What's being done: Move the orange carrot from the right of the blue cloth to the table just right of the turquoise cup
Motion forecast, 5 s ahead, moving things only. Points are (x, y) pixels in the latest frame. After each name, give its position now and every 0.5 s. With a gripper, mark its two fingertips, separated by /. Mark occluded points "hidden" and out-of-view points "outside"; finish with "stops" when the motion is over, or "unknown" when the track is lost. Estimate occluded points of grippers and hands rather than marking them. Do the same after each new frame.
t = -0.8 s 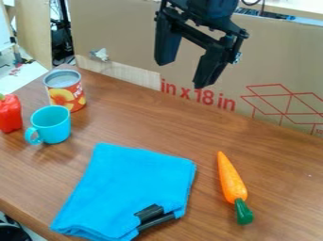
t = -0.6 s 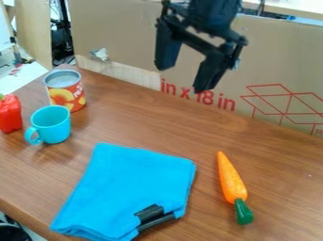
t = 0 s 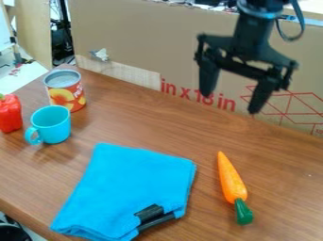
orange toy carrot: (234, 187) (234, 187) (234, 187) (234, 184) (234, 170) (233, 156) (203, 115) (164, 93) (145, 106) (133, 114) (123, 117)
black robot gripper: (206, 96)/(253, 112) (208, 143)/(256, 154) (212, 158)/(258, 165) (213, 175)/(255, 180) (215, 169)/(253, 173) (217, 163)/(250, 166) (191, 127)/(218, 120) (156, 106)/(177, 94) (137, 118)/(157, 107) (125, 126)/(145, 116) (115, 128)/(135, 120)

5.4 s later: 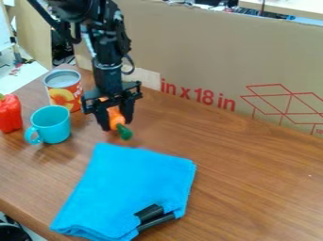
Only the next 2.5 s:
orange toy carrot: (116, 119) (120, 126) (121, 127) (119, 128) stops
black robot gripper: (106, 130)/(128, 123) (108, 132)/(135, 125) (108, 132)/(139, 124) (104, 100)/(138, 90) (118, 80)/(159, 87) (126, 84)/(161, 107)

